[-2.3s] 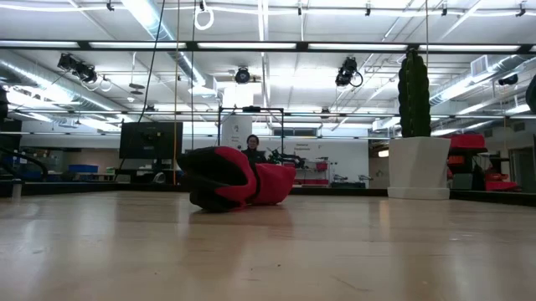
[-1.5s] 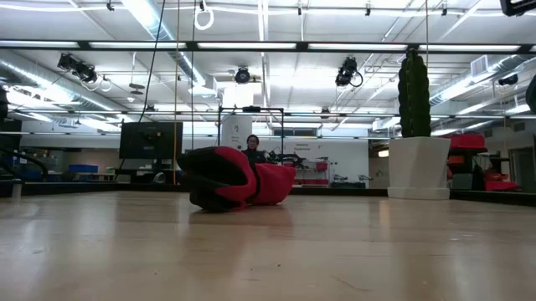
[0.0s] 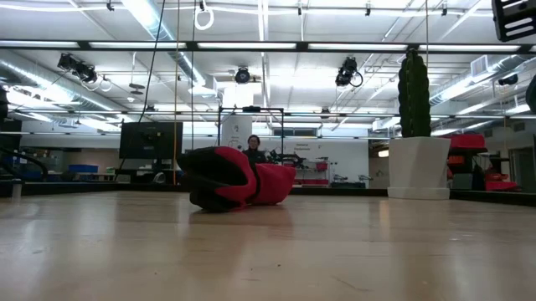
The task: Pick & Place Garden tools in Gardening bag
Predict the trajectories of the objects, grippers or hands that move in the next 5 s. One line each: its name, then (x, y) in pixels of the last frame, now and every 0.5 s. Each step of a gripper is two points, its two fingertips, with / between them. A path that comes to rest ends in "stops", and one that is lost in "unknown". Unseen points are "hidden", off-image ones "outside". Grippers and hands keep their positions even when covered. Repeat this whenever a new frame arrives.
robot's left gripper: outside outside outside outside outside outside outside (229, 22)/(228, 6) (229, 57)/(231, 42) (193, 97)/(200, 79) (190, 99)/(189, 83)

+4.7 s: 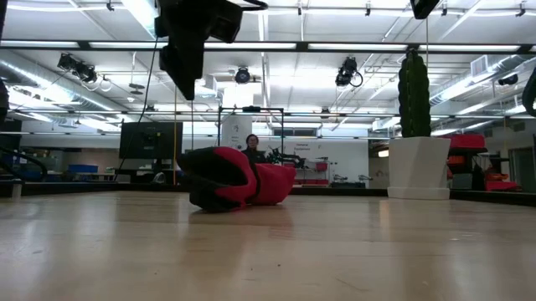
red and black gardening glove: (236, 178) (236, 178) (236, 178) (236, 178) (236, 179) (235, 181) (234, 181) (234, 181) (238, 178) (267, 152) (298, 89)
robot's left gripper: (189, 99)/(196, 78) (187, 95)/(177, 79) (183, 94)/(171, 81) (198, 120)/(196, 108) (202, 166)/(207, 162) (202, 191)/(208, 190) (202, 196)/(206, 196) (203, 196)/(203, 195) (201, 194)/(201, 194) (241, 146)/(241, 145) (280, 86)/(280, 85)

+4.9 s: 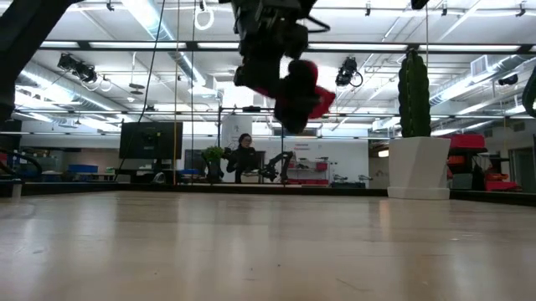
red and black gardening glove: (294, 95) (313, 62) (330, 33) (339, 24) (342, 14) (341, 11) (340, 8) stops
robot's left gripper: (272, 97)/(273, 96) (297, 52)/(297, 51) (304, 33)/(305, 32) (317, 19)/(318, 17) outside outside outside outside outside stops
robot's right gripper: outside outside outside outside (383, 23)/(375, 4) (388, 37)/(376, 14) outside outside outside outside outside

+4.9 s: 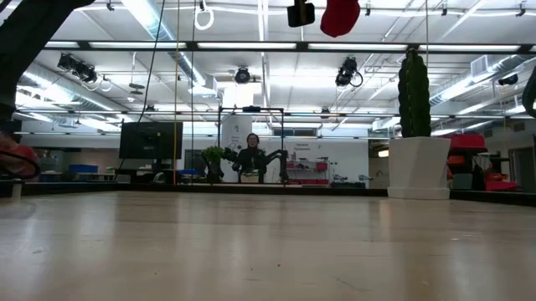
red and black gardening glove: (342, 5) (342, 5) (343, 5) (349, 5) (362, 5) (358, 8) (356, 11) (361, 8) (370, 2) (395, 3) (412, 4)

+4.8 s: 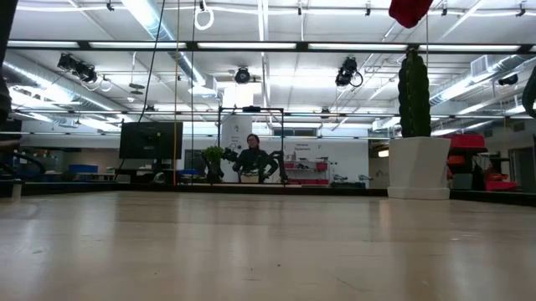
red and black gardening glove: (410, 3) (414, 4) (418, 4) (427, 4) (436, 4) (447, 3) (461, 1) hidden hidden hidden hidden

